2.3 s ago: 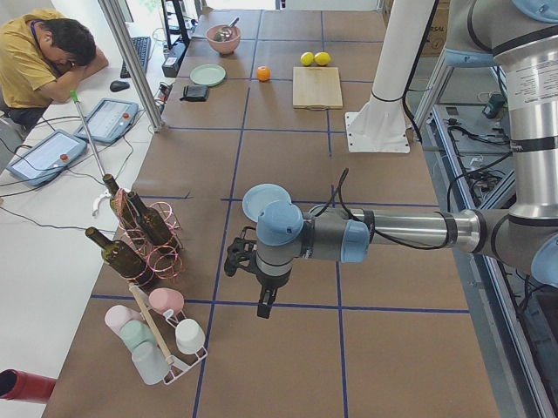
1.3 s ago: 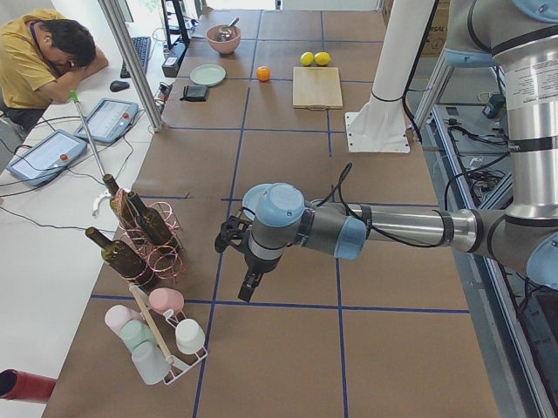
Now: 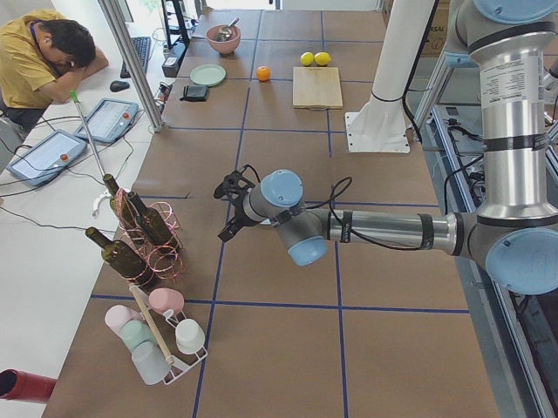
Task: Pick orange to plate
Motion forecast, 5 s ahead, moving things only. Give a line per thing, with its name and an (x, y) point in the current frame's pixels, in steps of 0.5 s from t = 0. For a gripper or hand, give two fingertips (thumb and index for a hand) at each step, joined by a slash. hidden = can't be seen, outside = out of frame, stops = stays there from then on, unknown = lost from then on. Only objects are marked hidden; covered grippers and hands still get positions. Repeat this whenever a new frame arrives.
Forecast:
light blue plate: (266, 204) (266, 204) (266, 204) (266, 199) (263, 173) (261, 147) (261, 129) stops
human hand on the left: (71, 64)/(79, 56) (71, 64)/(79, 56) (71, 64)/(79, 56) (71, 64)/(79, 55) (71, 59)/(75, 50) (70, 54)/(71, 46) (70, 51)/(69, 43) (69, 52)/(69, 44) stops
robot's left gripper: (230, 234)/(244, 212) (249, 232)/(255, 210) (264, 232)/(269, 212) (267, 227)/(269, 219) (267, 211)/(267, 211) (258, 172)/(258, 172) (259, 138)/(259, 138) (260, 138)/(260, 138) (260, 143)/(261, 136) (247, 152)/(254, 137) (220, 193)/(231, 173)

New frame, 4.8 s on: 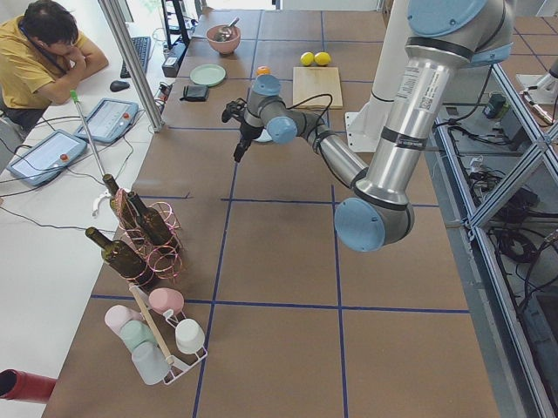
orange fruit: (263, 73) (263, 73) (263, 73) (263, 73) (263, 73) (263, 73) (263, 73) (263, 73) (261, 87) (256, 107) (261, 119)
robot's left gripper: (229, 170)/(241, 154) (219, 233)/(229, 208) (242, 297)/(255, 268) (254, 308)/(268, 279) (254, 307)/(268, 277) stops
robot's right gripper: (274, 8)/(270, 1) (273, 10)/(268, 3) (270, 15)/(264, 9) (262, 37)/(258, 29) (258, 66)/(255, 58) (260, 76)/(257, 67) (263, 81)/(259, 72) (263, 83)/(260, 75) (258, 90)/(256, 82) (253, 114)/(254, 105) (257, 128)/(258, 117)

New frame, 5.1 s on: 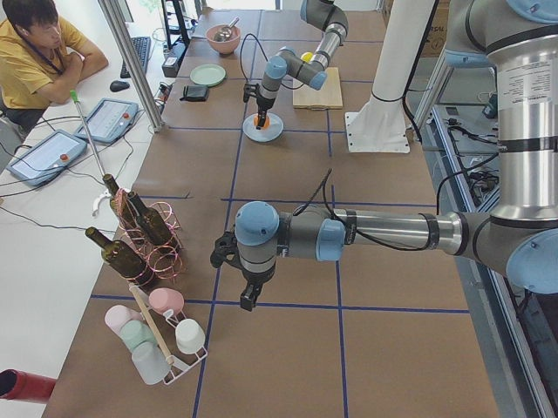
human hand on the left: (65, 57)/(63, 50) (66, 58)/(66, 51) (67, 58)/(70, 52) (67, 57)/(73, 52) (65, 57)/(73, 54) (64, 57)/(73, 56) (62, 55)/(71, 54) (60, 54)/(68, 51) (61, 53)/(69, 51) (61, 55)/(70, 54) (61, 57)/(71, 56)
human hand on the right: outside outside outside (58, 86)/(45, 95) (59, 86)/(48, 97) (60, 86)/(50, 99) (61, 87)/(50, 100) (62, 89)/(51, 101) stops
robot's left gripper: (252, 304)/(266, 275) (253, 304)/(267, 275) (253, 304)/(267, 275) (254, 306)/(268, 277) (258, 309)/(271, 279) (259, 310)/(272, 280) (262, 314)/(274, 283) (262, 313)/(273, 282) stops
robot's right gripper: (258, 129)/(258, 118) (262, 133)/(263, 121) (258, 130)/(259, 116) (236, 97)/(237, 85) (230, 49)/(226, 40) (245, 22)/(241, 14) (263, 12)/(262, 5) (267, 12)/(266, 5) (267, 12)/(266, 5) (268, 18)/(266, 10) (271, 14)/(269, 7)

